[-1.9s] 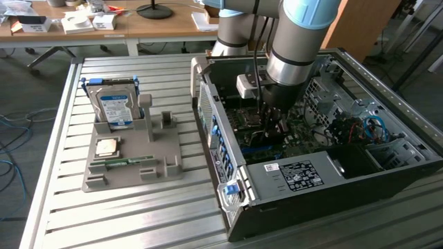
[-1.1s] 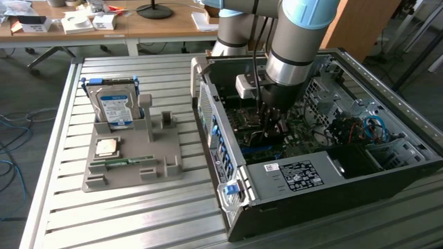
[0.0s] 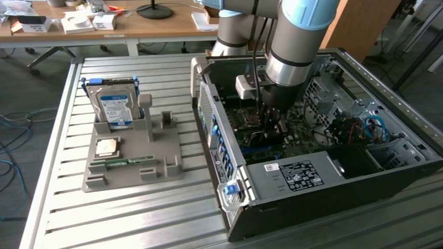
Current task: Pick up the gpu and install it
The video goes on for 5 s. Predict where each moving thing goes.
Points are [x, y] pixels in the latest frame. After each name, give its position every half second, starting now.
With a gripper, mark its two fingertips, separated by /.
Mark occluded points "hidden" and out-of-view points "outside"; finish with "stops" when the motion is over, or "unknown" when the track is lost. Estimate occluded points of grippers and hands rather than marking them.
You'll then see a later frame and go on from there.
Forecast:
gripper: [262, 134]/[265, 139] [262, 134]/[265, 139] [262, 134]/[265, 139] [262, 134]/[265, 139] [262, 134]/[265, 139] [262, 133]/[265, 140] [262, 132]/[266, 140] [263, 129]/[266, 137] [264, 127]/[267, 134] [265, 123]/[269, 131] [266, 119]/[270, 126]

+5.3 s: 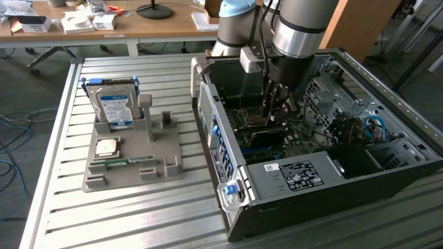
gripper: [266, 116]/[271, 124] [267, 113]/[271, 121] [268, 111]/[272, 119] [268, 109]/[272, 117] [268, 109]/[273, 117] [268, 109]/[273, 117] [269, 111]/[271, 115] [270, 113]/[270, 113] [270, 113]/[270, 113] [270, 114]/[270, 114] [269, 117]/[269, 117]

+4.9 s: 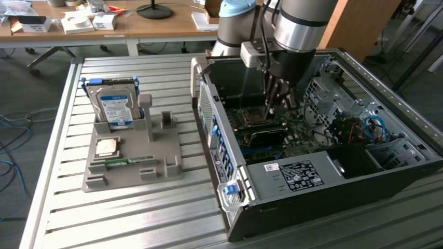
gripper: [269, 116]/[269, 116] [268, 119]/[268, 119] [267, 119]/[267, 119] [263, 119]/[263, 119] [262, 121]/[262, 121] [262, 120]/[262, 120] [260, 120]/[260, 120] [259, 122]/[259, 122] stops

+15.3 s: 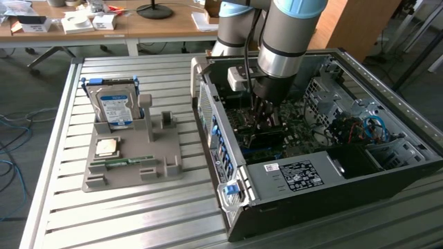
gripper: [258, 131]/[258, 131] [257, 131]/[258, 131] [257, 131]/[258, 131] [257, 131]/[258, 131] [258, 129]/[258, 129] [259, 126]/[259, 126] [261, 121]/[261, 121] [262, 116]/[262, 117] [264, 111]/[264, 111] [265, 107]/[265, 107] [265, 106]/[265, 106]

